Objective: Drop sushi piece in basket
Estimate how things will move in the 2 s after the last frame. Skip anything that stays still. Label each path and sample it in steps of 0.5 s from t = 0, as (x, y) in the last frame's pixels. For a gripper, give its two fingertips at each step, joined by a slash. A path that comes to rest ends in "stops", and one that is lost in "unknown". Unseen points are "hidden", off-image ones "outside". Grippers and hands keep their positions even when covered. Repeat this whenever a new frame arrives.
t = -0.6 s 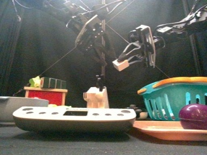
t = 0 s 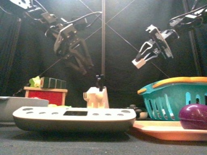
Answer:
white and orange sushi piece: (139, 63) hidden (164, 96) (165, 100) (165, 106)
left gripper: (84, 74)/(92, 67) (68, 77)/(74, 71) (58, 78)/(63, 72) stops
right gripper: (136, 61)/(142, 63) (149, 76)/(154, 77) (159, 90)/(164, 91) (162, 98)/(168, 98) (159, 100)/(171, 101)

